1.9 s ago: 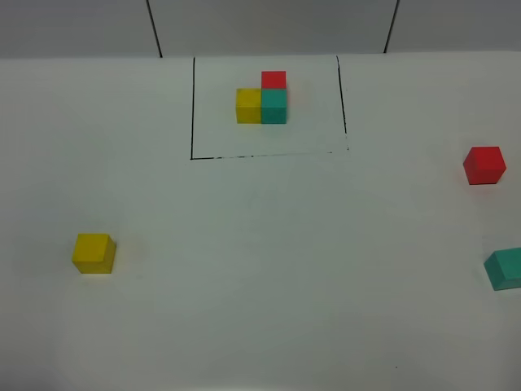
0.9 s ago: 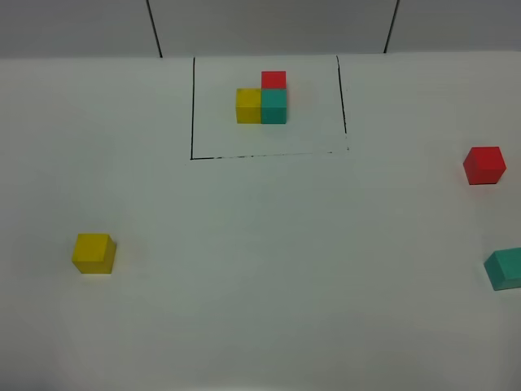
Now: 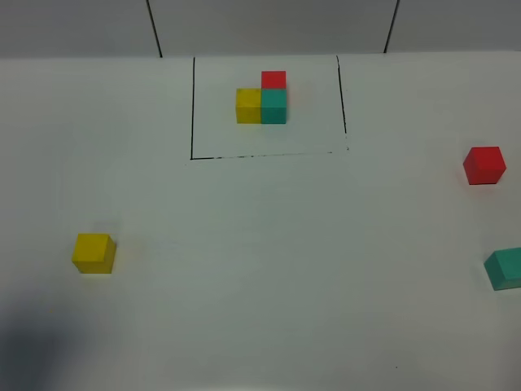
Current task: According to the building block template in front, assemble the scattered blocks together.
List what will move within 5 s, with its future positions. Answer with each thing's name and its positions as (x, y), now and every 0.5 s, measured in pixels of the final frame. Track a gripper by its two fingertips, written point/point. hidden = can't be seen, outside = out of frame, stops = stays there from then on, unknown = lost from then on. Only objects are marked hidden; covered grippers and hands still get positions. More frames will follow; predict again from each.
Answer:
yellow cube: (94, 253) (94, 253) (94, 253) (94, 253) (94, 253) (94, 253) (99, 249) (105, 244) (178, 229) (253, 217) (288, 215)
left gripper: outside (0, 235)/(37, 226) (11, 253)/(86, 246) (39, 253)/(109, 247) (53, 258)/(121, 253) (56, 268)/(123, 262) (66, 261)/(119, 261) (77, 250)/(113, 257) (159, 231)/(182, 246) (242, 215)/(255, 238) (282, 210)/(287, 240)

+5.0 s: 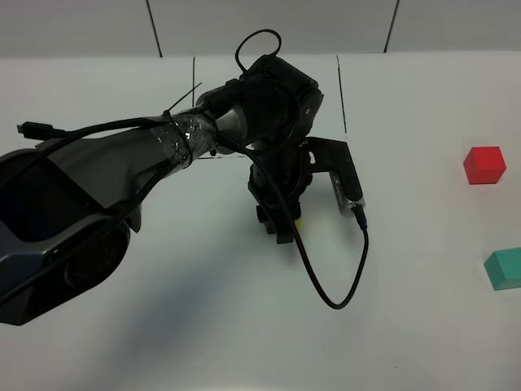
left gripper: (281, 210)/(286, 240) (289, 211)/(294, 243) (288, 209)/(292, 245) (287, 207)/(291, 248) (285, 203)/(289, 248) (283, 188)/(288, 230) (233, 166)/(254, 204) (89, 151)/(145, 177) (15, 194)/(58, 206) outside outside

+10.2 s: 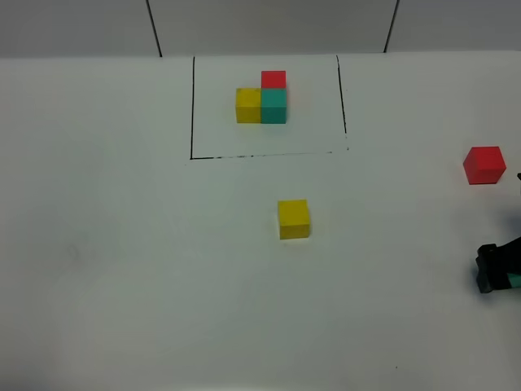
teal cube: (507, 269) (511, 267) (457, 221) (383, 193) (356, 207) (346, 213) (336, 215) (327, 220) stops
right gripper: (484, 290)/(519, 267) (502, 283)/(519, 263) (459, 245)/(472, 220) (396, 224)/(396, 193) (373, 233)/(369, 202) (364, 236)/(360, 206) (354, 238)/(350, 207) (346, 244)/(342, 213) (344, 244)/(341, 212) stops

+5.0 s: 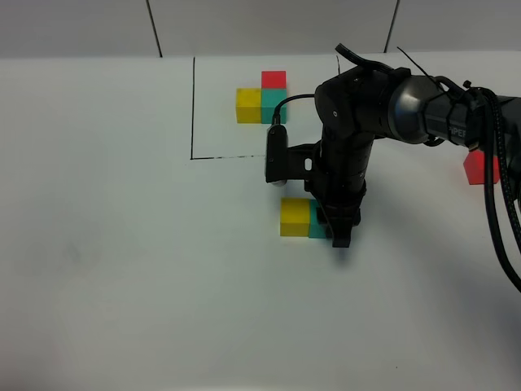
right gripper: (341, 244)/(339, 212) (341, 244)/(339, 212) (344, 244)/(340, 212) (346, 245)/(341, 212) (341, 240)/(340, 191) (374, 177)/(409, 149) (456, 127)/(516, 122) (468, 135)/(519, 130) (461, 156)/(519, 151) (462, 167)/(515, 163) (465, 169)/(506, 165)

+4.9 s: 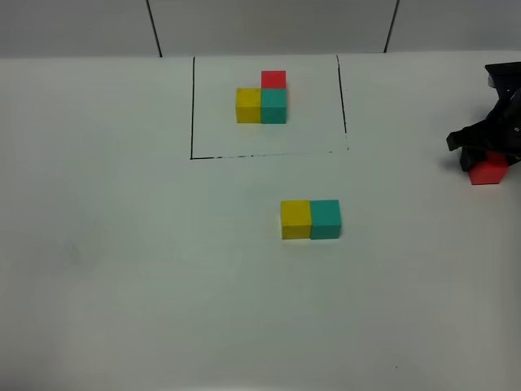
red cube: (487, 166) (447, 156) (369, 149) (336, 165) (329, 178) (325, 182) (321, 186) stops
right gripper: (466, 169)/(506, 165) (427, 158)/(467, 155) (350, 150)/(389, 147) (317, 167)/(355, 163) (310, 179)/(347, 175) (307, 183)/(344, 179) (303, 190)/(340, 186) (301, 192)/(339, 188) (302, 194)/(340, 189) stops

